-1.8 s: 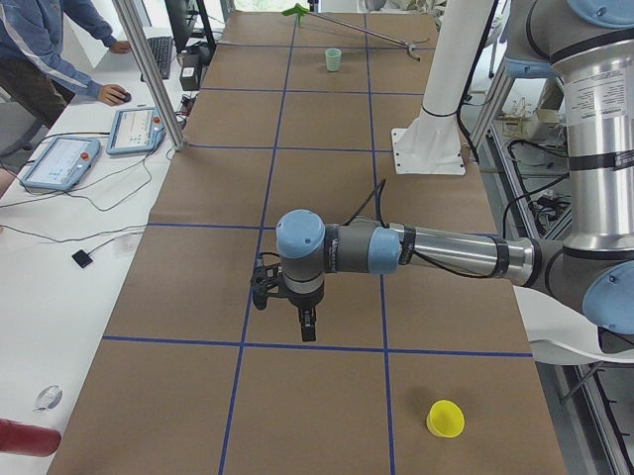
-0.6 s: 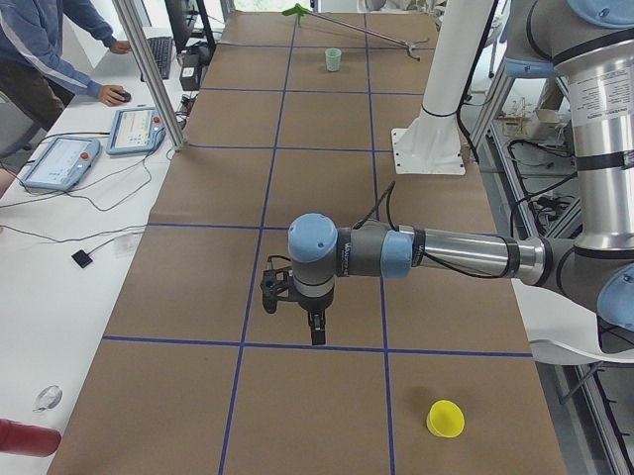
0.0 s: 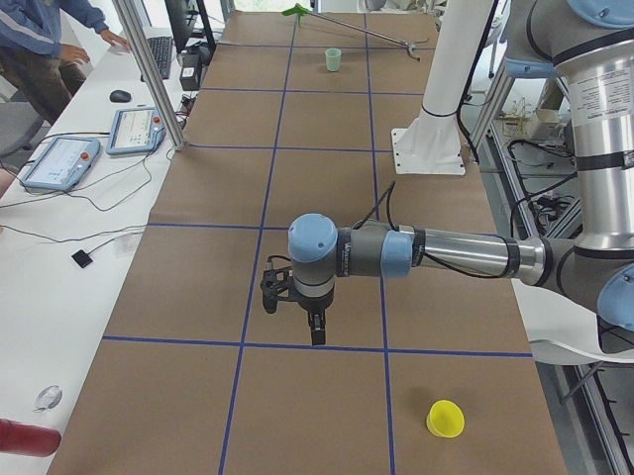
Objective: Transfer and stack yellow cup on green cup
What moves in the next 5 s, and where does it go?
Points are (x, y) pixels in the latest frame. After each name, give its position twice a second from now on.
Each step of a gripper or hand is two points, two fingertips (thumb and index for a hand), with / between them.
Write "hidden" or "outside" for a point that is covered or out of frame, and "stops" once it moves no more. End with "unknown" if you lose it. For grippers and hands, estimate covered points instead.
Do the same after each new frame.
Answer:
person's right hand: (83, 55)/(87, 63) outside outside outside (296, 4)/(292, 9) outside outside outside outside outside outside
robot's left gripper: (318, 339)/(316, 304) (318, 339)/(316, 304) (317, 338)/(315, 303) (317, 338)/(315, 303) (314, 333)/(311, 298) (319, 321)/(303, 291) (338, 332)/(313, 309) (362, 347)/(331, 333) (401, 386)/(364, 381) (421, 377)/(385, 384) (430, 368)/(397, 379)

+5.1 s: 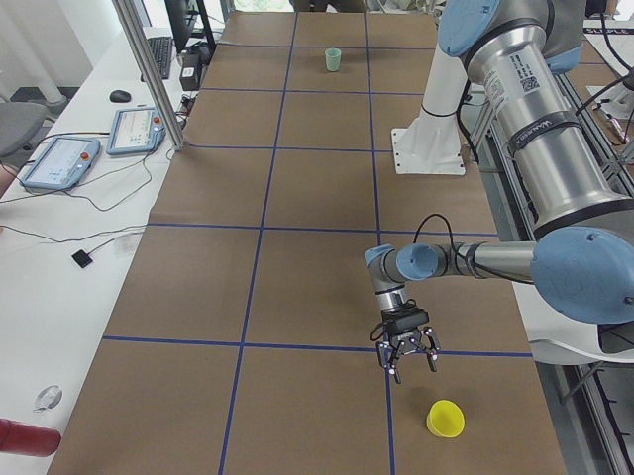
yellow cup: (445, 419) (445, 419) (445, 419) (445, 419) (445, 419) (451, 421) (460, 432) (474, 458) (423, 445) (367, 429) (308, 359)
robot's left gripper: (432, 371)/(399, 382) (440, 391)/(409, 402) (442, 397)/(411, 408) (447, 408)/(417, 420) (459, 411)/(430, 425) (468, 421)/(439, 435) (472, 432)/(446, 445) (490, 473)/outside outside (386, 470)/(359, 455) (288, 397)/(269, 381)

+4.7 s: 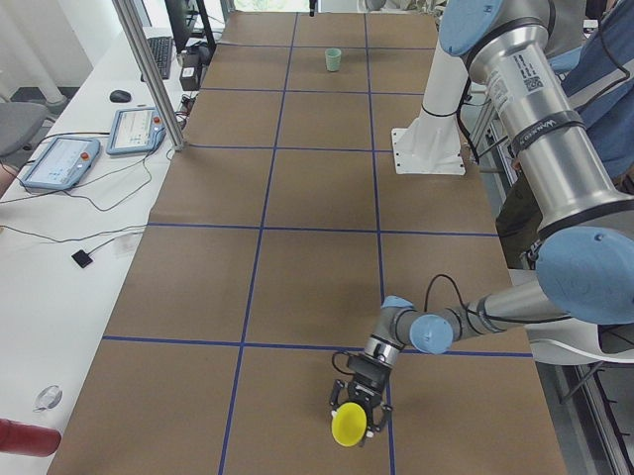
yellow cup: (349, 424) (288, 327) (228, 231) (232, 179) (258, 143) (285, 107) (303, 105) (315, 103) (320, 100) (321, 99) (323, 96)
reacher tool with green handle: hidden hidden hidden hidden hidden (490, 183) (488, 173) hidden (508, 184) (512, 187) (515, 190)
person's right hand: outside outside outside outside outside outside outside outside (550, 236)/(548, 231) (556, 241)/(555, 237) (561, 246)/(561, 242)
person's left hand: outside outside outside outside outside (522, 213)/(517, 212) outside outside (550, 230)/(538, 221) (557, 235)/(545, 225) (563, 238)/(551, 228)
robot's left gripper: (355, 443)/(331, 428) (265, 371)/(250, 355) (212, 255)/(210, 238) (228, 163)/(234, 150) (259, 131)/(270, 122) (276, 115)/(290, 110) (296, 110)/(310, 106) (308, 107)/(323, 103) (310, 103)/(325, 101) stops
robot's right gripper: (313, 17)/(314, 9) (310, 20)/(311, 12) (303, 26)/(302, 18) (298, 29)/(295, 21) (295, 43)/(288, 37) (300, 68)/(292, 64) (307, 77)/(302, 75) (310, 82)/(306, 81) (320, 88)/(316, 88) (323, 91)/(319, 91) (322, 94)/(321, 94)

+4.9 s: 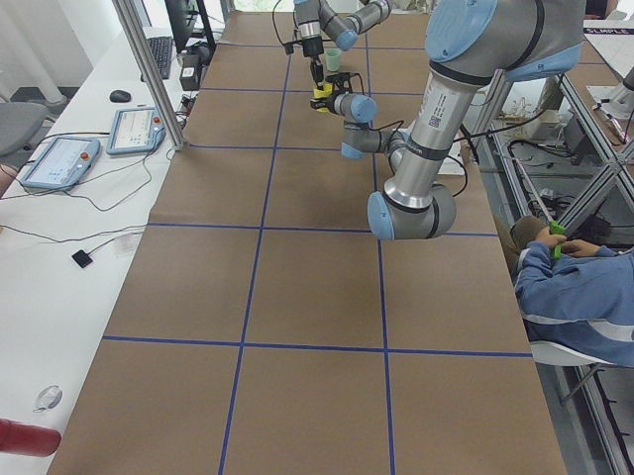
yellow cup: (323, 97) (321, 90) (320, 84) (309, 57) (311, 40) (320, 32) (328, 25) (330, 32) (331, 39) (332, 45) (332, 50)
reacher tool with green handle: (515, 190) (510, 191) (505, 193) (503, 192) (503, 194) (505, 198) (507, 203) (504, 204) (502, 205) stops
person's right hand: (562, 246)/(562, 242) (557, 246)/(555, 242) (552, 246)/(548, 242) (552, 240)/(547, 238) (551, 241)/(546, 240) (554, 241)/(549, 242) (557, 241)/(552, 244) (554, 242)/(549, 242) (551, 242)/(547, 240) outside outside
person's left hand: (564, 238)/(552, 229) (560, 234)/(547, 225) (557, 229)/(542, 222) (555, 231)/(538, 224) (556, 232)/(539, 226) (559, 234)/(543, 228) (561, 236)/(547, 230) (556, 236)/(541, 231) (551, 236)/(536, 231) (548, 235)/(534, 231) (545, 234)/(532, 230)
robot's left gripper: (313, 100)/(328, 98) (314, 99)/(329, 96) (319, 96)/(339, 91) (320, 95)/(340, 89) (313, 94)/(332, 87) (282, 120)/(298, 109) (267, 142)/(281, 128) stops
robot's right gripper: (322, 94)/(321, 94) (321, 93)/(321, 93) (316, 84)/(316, 84) (306, 59)/(306, 59) (317, 28)/(318, 28) (332, 17)/(333, 17) (329, 24)/(329, 23) (328, 31)/(329, 31) (332, 37)/(332, 37) stops

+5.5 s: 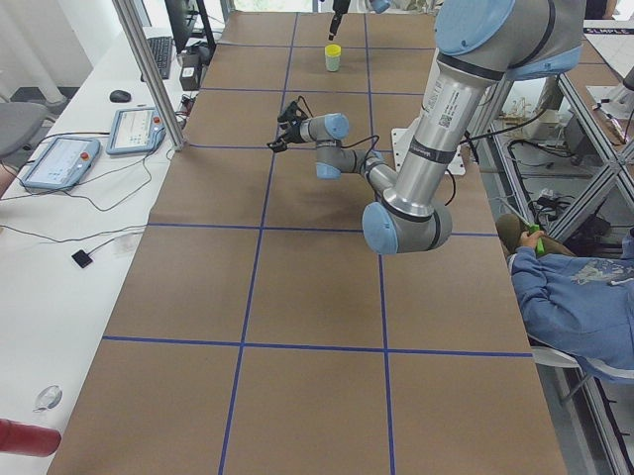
robot's left gripper: (269, 145)/(281, 128) (245, 175)/(257, 158) (213, 237)/(227, 219) (223, 300)/(236, 271) (269, 336)/(276, 301) (294, 334)/(296, 299) (304, 340)/(308, 305) (301, 319)/(306, 284) (302, 329)/(307, 295) (306, 344)/(309, 309) (306, 342)/(310, 306)
robot's right gripper: (331, 41)/(334, 36) (325, 39)/(328, 33) (314, 32)/(316, 24) (305, 16)/(306, 7) (304, 10)/(305, 1) (303, 11)/(304, 3) (304, 11)/(305, 1) (308, 11)/(309, 1) (312, 12)/(313, 3) (318, 10)/(320, 1) (320, 9)/outside

